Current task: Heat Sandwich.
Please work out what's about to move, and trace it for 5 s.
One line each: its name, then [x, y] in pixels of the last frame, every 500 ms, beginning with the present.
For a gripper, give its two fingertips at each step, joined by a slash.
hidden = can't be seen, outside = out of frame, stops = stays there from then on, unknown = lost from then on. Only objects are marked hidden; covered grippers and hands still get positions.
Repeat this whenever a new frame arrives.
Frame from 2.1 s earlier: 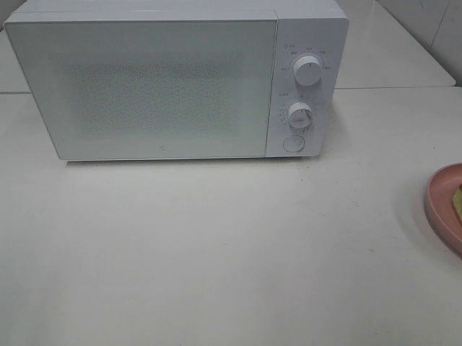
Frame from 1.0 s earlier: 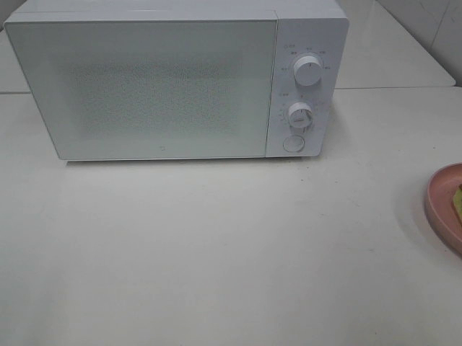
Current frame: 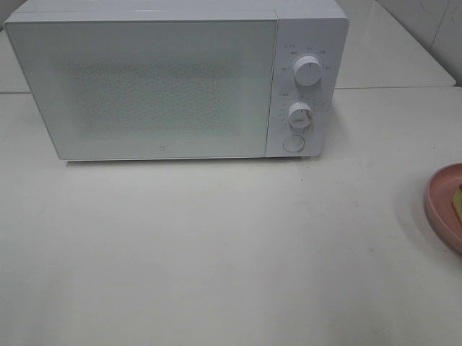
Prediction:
black robot gripper: outside [453, 92]/[456, 79] [427, 103]/[432, 91] [402, 113]/[407, 103] [374, 131]/[380, 122] [345, 159]/[351, 152] [324, 156]/[330, 152] [326, 151]/[332, 146] [337, 148]/[341, 141] [346, 156]/[347, 148] [341, 170]/[341, 162]

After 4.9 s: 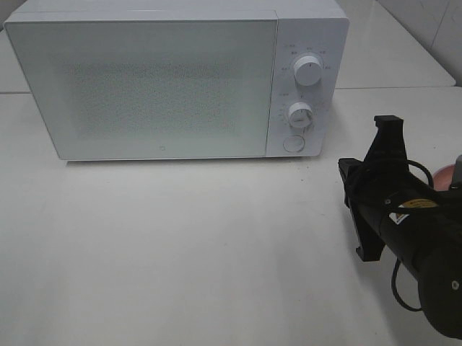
white microwave door: [150, 90] [150, 90] [150, 90] [150, 90] [150, 90] [145, 98] [133, 117] [121, 136] [88, 160] [79, 166] [79, 166]
black robot gripper: [342, 169]/[342, 161] [327, 171]/[327, 163] [303, 163]/[303, 156] [297, 151]/[297, 144] [295, 147]/[295, 141] [292, 147]/[292, 141] [292, 147]/[292, 141] [291, 146]/[291, 141] [291, 146]/[291, 141] [292, 145]/[292, 139] [303, 137]/[303, 130]

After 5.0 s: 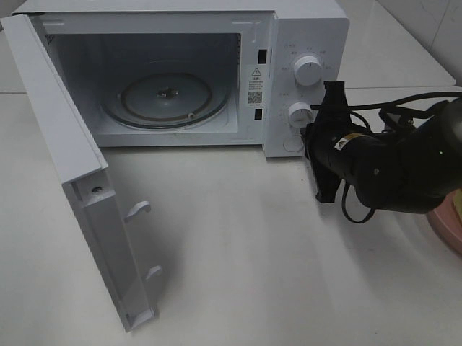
black robot gripper: [303, 137]/[303, 130] [310, 148]/[310, 142] [310, 175]/[309, 170] [317, 229]/[335, 228] [338, 254]/[364, 252] [369, 260]/[395, 252] [406, 254]/[433, 239] [421, 231]/[447, 216] [418, 226]/[449, 208] [412, 237]/[447, 214] [426, 237]/[444, 220]

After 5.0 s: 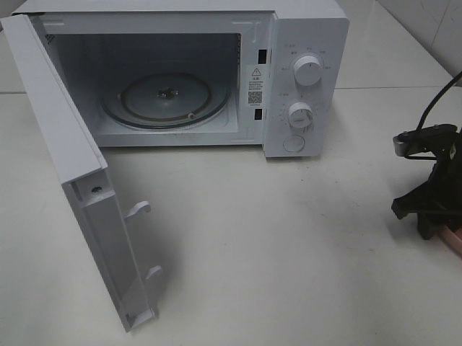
pink plate with sandwich: [461, 210] [461, 209] [461, 208] hidden hidden hidden [459, 189] [414, 192] [368, 196] [329, 194] [294, 186]
black robot gripper: [426, 237]/[444, 220] [440, 234]/[448, 223] [449, 241]/[455, 231] [454, 235]/[460, 225] [461, 231]/[461, 221] [461, 232]/[461, 222] [442, 218]/[445, 208] [408, 226]/[410, 214] [374, 234]/[375, 220] [349, 221]/[349, 197] [329, 199]/[326, 153]

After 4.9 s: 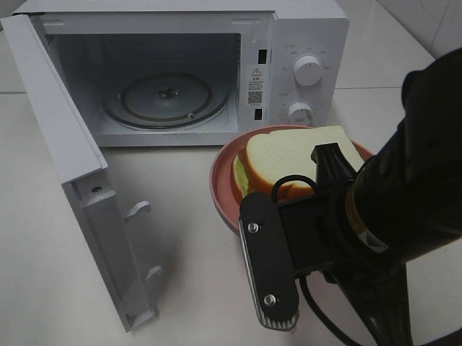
pink plate with sandwich: [296, 187] [286, 181] [272, 169] [256, 168] [235, 165] [208, 149] [183, 133] [166, 120] [162, 112] [165, 107] [166, 98]
black robot gripper: [331, 202]/[328, 155] [321, 188]/[318, 143] [308, 170]/[302, 130] [302, 165]/[293, 128] [285, 160]/[276, 126] [252, 142]/[243, 111] [221, 126]/[213, 96] [198, 112]/[191, 82] [188, 107]/[181, 78] [184, 107]/[179, 81] [183, 102]/[180, 81]

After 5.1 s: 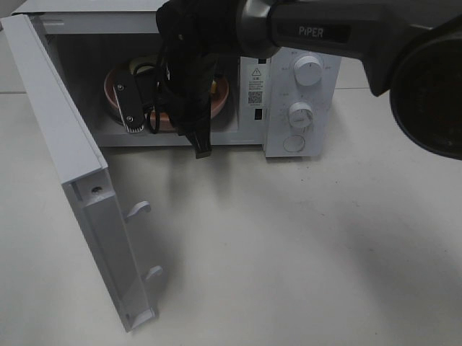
black robot gripper: [183, 101]/[180, 81] [186, 99]/[183, 79] [184, 105]/[181, 85] [185, 126]/[184, 79] [200, 139]/[201, 68] [219, 151]/[223, 56] [242, 165]/[257, 49] [281, 186]/[325, 59] [308, 199]/[361, 68] outside outside

